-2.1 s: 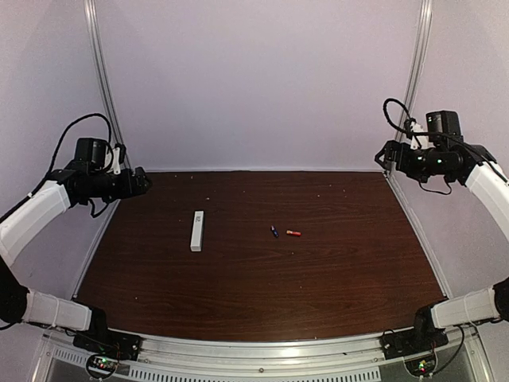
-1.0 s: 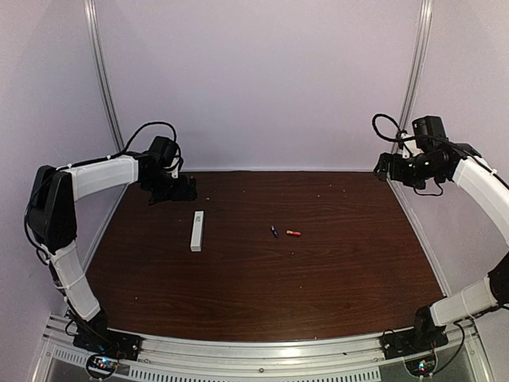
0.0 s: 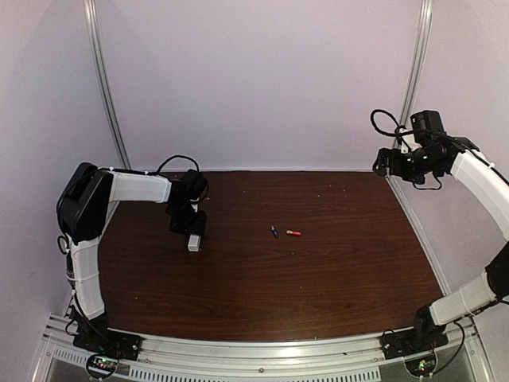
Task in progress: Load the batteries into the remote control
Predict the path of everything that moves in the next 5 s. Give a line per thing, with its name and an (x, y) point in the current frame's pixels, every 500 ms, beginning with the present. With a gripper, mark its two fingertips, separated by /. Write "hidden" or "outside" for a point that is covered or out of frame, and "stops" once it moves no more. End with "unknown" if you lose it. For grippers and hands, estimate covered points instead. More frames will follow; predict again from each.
white remote control: (196, 231) (205, 231) (225, 227) (252, 221) (265, 232) (270, 240) (271, 242) (271, 243) (271, 244) (272, 245) (277, 243)
white battery cover: (196, 229) (205, 230) (225, 226) (252, 220) (264, 231) (269, 239) (270, 240) (270, 241) (270, 242) (271, 243) (276, 241)
robot's left gripper: (187, 233)/(202, 234) (200, 234)/(208, 235) (224, 220)/(231, 222) (251, 217)/(256, 221) (264, 230)/(266, 238) (271, 239)/(272, 248) (272, 242)/(274, 251) (271, 244)/(273, 253) (271, 243)/(273, 252) (271, 244)/(273, 253) (269, 228)/(277, 258)
robot's right gripper: (373, 168)/(400, 174) (364, 172)/(389, 177) (334, 181)/(355, 187) (296, 210)/(311, 203) (299, 228)/(302, 206) (294, 239)/(290, 217) (292, 238)/(289, 226) (292, 243)/(288, 228) (292, 244)/(289, 230) (292, 241)/(290, 233) (297, 239)/(296, 230)

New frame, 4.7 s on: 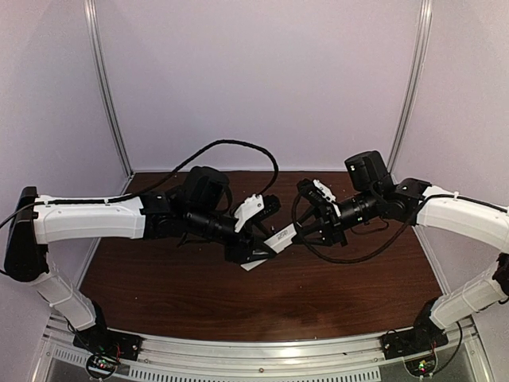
white remote control: (272, 245) (279, 241) (285, 228) (289, 222) (292, 217) (294, 214) (294, 214) (292, 213) (293, 210) (294, 206) (295, 216)
white battery cover: (271, 244) (278, 240) (284, 225) (287, 221) (291, 216) (294, 213) (294, 214) (291, 213) (292, 209) (293, 205) (293, 216)
robot's left gripper: (271, 238)/(274, 255) (266, 221)/(276, 251) (253, 203)/(259, 218) (268, 213)/(261, 219) (270, 215)/(262, 217) (269, 218)/(266, 218) (270, 217)/(268, 216) (269, 216)/(267, 215) (269, 212)/(267, 211) (272, 216)/(268, 214) (269, 178)/(263, 179)
robot's right gripper: (292, 241)/(290, 233) (301, 237)/(299, 228) (311, 226)/(309, 216) (322, 218)/(321, 206) (322, 217)/(321, 205) (322, 220)/(321, 207) (321, 221)/(320, 208) (317, 220)/(316, 208) (320, 214)/(320, 202) (321, 209)/(321, 197) (323, 219)/(320, 207)

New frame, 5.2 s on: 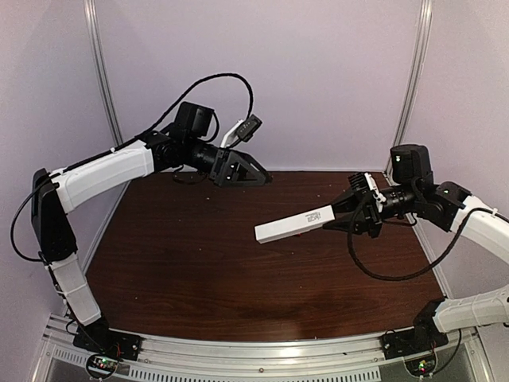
white remote control: (295, 224) (293, 233) (286, 242) (284, 241) (286, 237) (287, 232) (289, 230) (292, 228) (291, 228) (290, 232) (291, 242)
white battery cover: (293, 223) (292, 232) (286, 240) (283, 240) (285, 236) (285, 229) (288, 228) (288, 227) (286, 227) (265, 240) (248, 244)
robot's left gripper: (272, 180)/(264, 183) (293, 228)/(288, 229) (298, 232)/(292, 232) (294, 241)/(293, 240) (296, 239)/(293, 239) (296, 233)/(292, 233) (297, 231)/(293, 232) (295, 245)/(294, 246) (284, 240)/(286, 245) (276, 227)/(279, 240) (268, 227)/(271, 237)
robot's right gripper: (323, 225)/(320, 213) (320, 234)/(317, 222) (313, 239)/(309, 228) (312, 237)/(307, 226) (315, 233)/(311, 222) (315, 222)/(311, 211) (318, 219)/(314, 209) (318, 223)/(315, 214) (313, 224)/(312, 216) (311, 226)/(310, 218) (313, 237)/(311, 229)

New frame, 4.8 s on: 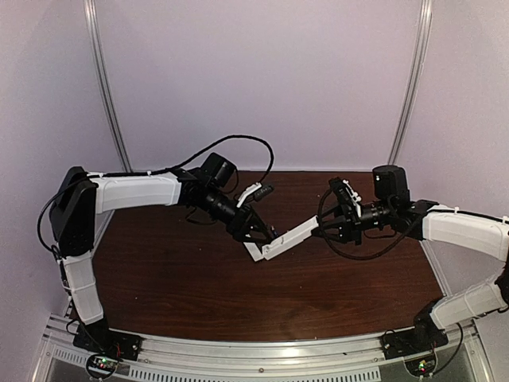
white remote control: (290, 238) (291, 252) (291, 256) (289, 251) (289, 249) (289, 250) (272, 204) (246, 208) (220, 215) (220, 227) (222, 234)
robot's left gripper: (266, 230)/(271, 242) (289, 223)/(283, 230) (311, 236)/(301, 241) (311, 245)/(304, 246) (310, 244)/(306, 245) (310, 244)/(308, 244) (285, 192)/(287, 192) (245, 171)/(250, 170) (214, 199)/(218, 197) (215, 214)/(217, 211) (220, 223)/(222, 220)
robot's right gripper: (312, 232)/(310, 224) (315, 246)/(311, 236) (315, 251)/(310, 241) (310, 240)/(305, 230) (312, 243)/(307, 233) (311, 244)/(302, 209) (308, 206)/(313, 184) (299, 193)/(311, 183) (302, 224)/(310, 216) (296, 234)/(301, 227) (296, 239)/(299, 233)

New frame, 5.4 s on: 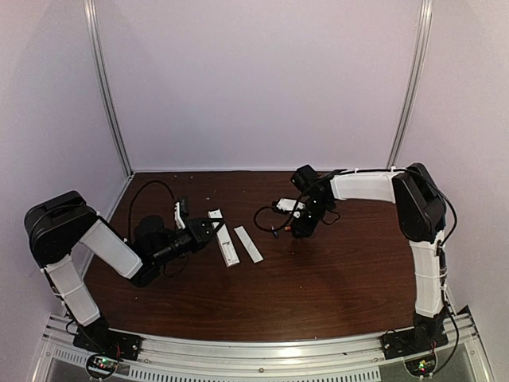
white remote control: (224, 238) (221, 232) (220, 227) (222, 224) (223, 224) (221, 223) (219, 220) (219, 215) (219, 215) (220, 218) (220, 225)
red battery: (292, 230) (292, 231) (293, 232) (293, 233) (292, 234) (293, 234) (278, 222) (255, 205) (242, 210) (232, 224) (232, 234)
robot's left gripper: (221, 224)/(223, 221) (218, 219)/(219, 216) (218, 210)/(219, 207) (220, 209)/(221, 206) (220, 209)/(221, 207) (219, 209)/(220, 206) (213, 201)/(216, 199) (214, 199)/(216, 197) (215, 199)/(217, 197) (216, 201)/(218, 199) (214, 215)/(217, 212)
robot's right gripper: (296, 236)/(299, 230) (280, 215)/(285, 206) (290, 229)/(294, 220) (295, 233)/(299, 226) (295, 237)/(298, 231) (296, 239)/(296, 238) (296, 208)/(297, 207) (260, 203)/(261, 202) (237, 218)/(239, 217) (235, 229)/(236, 228) (235, 244)/(237, 243)

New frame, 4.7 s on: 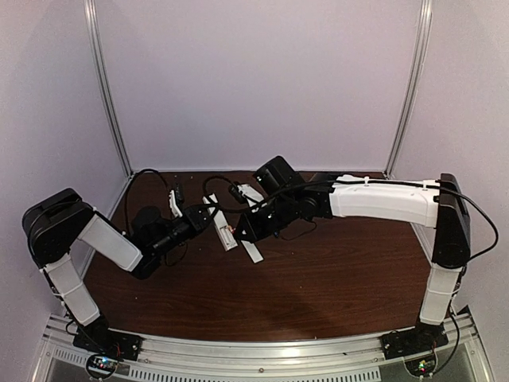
white remote control: (220, 222) (220, 228) (219, 231) (219, 231) (219, 232) (218, 232) (216, 232) (214, 230) (213, 225) (217, 225) (219, 222)
red battery: (232, 231) (231, 236) (229, 241) (228, 242) (227, 243) (226, 243) (224, 242) (223, 241) (223, 237) stops
robot's left gripper: (216, 207)/(218, 205) (214, 217)/(217, 214) (214, 217)/(217, 214) (215, 217)/(217, 215) (215, 218)/(217, 215) (215, 219)/(217, 216) (213, 221)/(216, 218) (211, 219)/(213, 216) (211, 213)/(213, 210) (215, 211)/(217, 209) (216, 209)/(218, 206)
robot's right gripper: (235, 237)/(236, 236) (235, 248)/(237, 248) (232, 246)/(233, 245) (230, 251)/(231, 251) (229, 247)/(231, 247) (229, 248)/(231, 247) (228, 247)/(229, 247) (227, 244)/(228, 243) (227, 238)/(229, 238) (230, 241)/(232, 240) (231, 237)/(236, 236)

